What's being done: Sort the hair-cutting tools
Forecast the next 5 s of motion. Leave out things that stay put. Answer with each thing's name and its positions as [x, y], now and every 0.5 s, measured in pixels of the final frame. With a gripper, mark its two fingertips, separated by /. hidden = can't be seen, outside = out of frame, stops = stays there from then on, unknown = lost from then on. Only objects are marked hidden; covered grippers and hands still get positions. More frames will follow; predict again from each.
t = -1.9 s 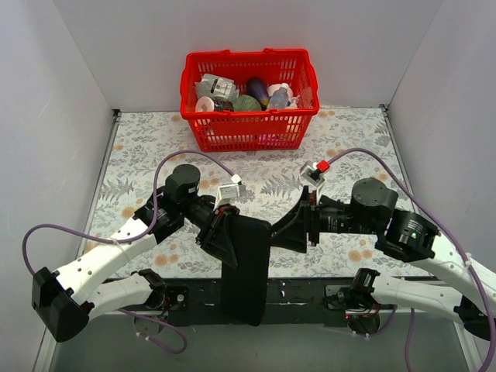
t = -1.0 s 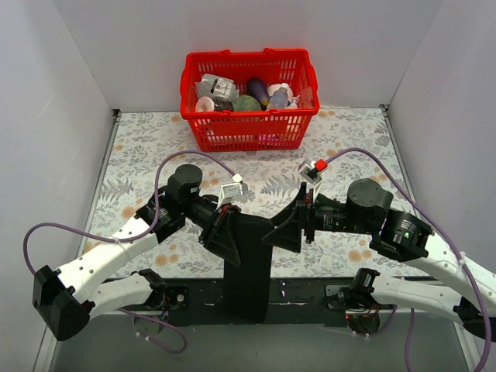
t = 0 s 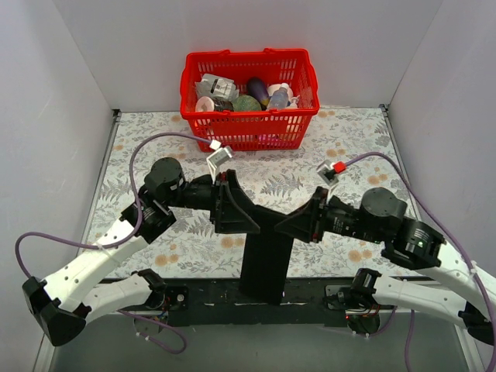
black zippered case: [267, 255] [292, 205] [280, 176] [261, 175] [256, 177] [256, 180] [265, 181] [254, 171] [251, 181] [248, 188] [248, 190]
robot's left gripper: [262, 213]/[260, 228] [243, 195]/[249, 200] [238, 190]/[239, 193] [239, 190]/[237, 192] [239, 188]/[238, 189] [239, 188]/[238, 188] [249, 188]/[249, 188] [238, 166]/[241, 166] [234, 182]/[237, 180] [232, 186]/[235, 184] [232, 189]/[235, 187]
robot's right gripper: [275, 223]/[277, 220] [322, 185]/[324, 185] [315, 158]/[317, 158] [292, 155]/[294, 155] [294, 156]/[296, 155] [292, 164]/[293, 164] [310, 179]/[321, 171] [298, 224]/[310, 214] [299, 218]/[311, 210] [284, 228]/[295, 214] [279, 222]/[290, 207]

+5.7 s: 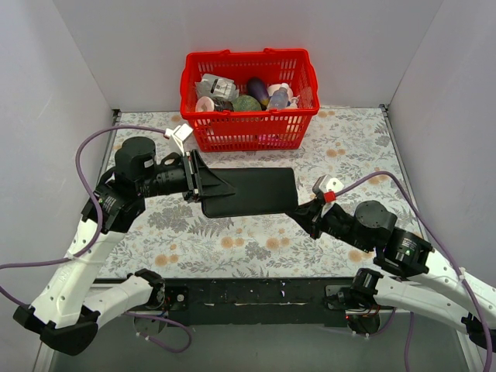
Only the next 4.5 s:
black zippered case: [249, 192] [248, 198] [241, 237] [242, 245] [243, 244] [247, 227] [250, 206] [253, 203] [251, 204] [249, 205]
robot's left gripper: [232, 191]/[235, 189] [232, 196]/[235, 195] [225, 235]/[227, 235] [226, 244]/[227, 243] [227, 244]/[229, 244] [234, 234]/[236, 233] [241, 205]/[245, 203] [241, 204]/[244, 202] [224, 211]/[245, 203] [192, 195]/[219, 191]
robot's right gripper: [285, 210]/[285, 210] [287, 221]/[287, 221] [289, 248]/[289, 248] [288, 240]/[288, 240] [284, 229]/[284, 229] [291, 236]/[301, 208] [293, 230]/[314, 210] [283, 229]/[308, 216] [281, 226]/[307, 216] [281, 222]/[308, 213]

